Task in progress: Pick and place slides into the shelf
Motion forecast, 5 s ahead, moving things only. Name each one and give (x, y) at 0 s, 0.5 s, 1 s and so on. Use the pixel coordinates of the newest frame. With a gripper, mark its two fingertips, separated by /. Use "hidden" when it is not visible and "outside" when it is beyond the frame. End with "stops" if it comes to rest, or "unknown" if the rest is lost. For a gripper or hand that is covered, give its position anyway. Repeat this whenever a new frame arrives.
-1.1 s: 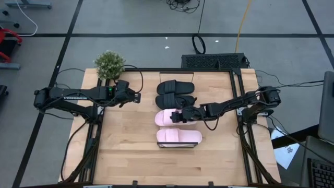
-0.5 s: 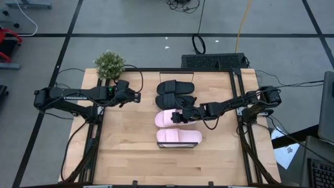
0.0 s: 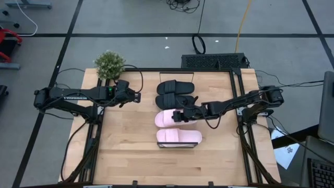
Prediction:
robot's left gripper: (131, 90)/(135, 91) (131, 90)/(135, 91) (131, 90)/(135, 91) (129, 88)/(133, 89) (120, 88)/(122, 90) (109, 96)/(109, 100) (124, 107)/(123, 110) (130, 109)/(129, 113) (131, 114)/(129, 118) (133, 118)/(131, 122) (130, 122)/(127, 126)
robot's right gripper: (170, 117)/(173, 117) (171, 116)/(174, 117) (172, 116)/(174, 116) (184, 108)/(187, 108) (201, 95)/(204, 93) (215, 96)/(217, 92) (214, 103)/(214, 99) (213, 103)/(213, 100) (212, 111)/(211, 107) (210, 115)/(209, 111) (211, 114)/(210, 110)

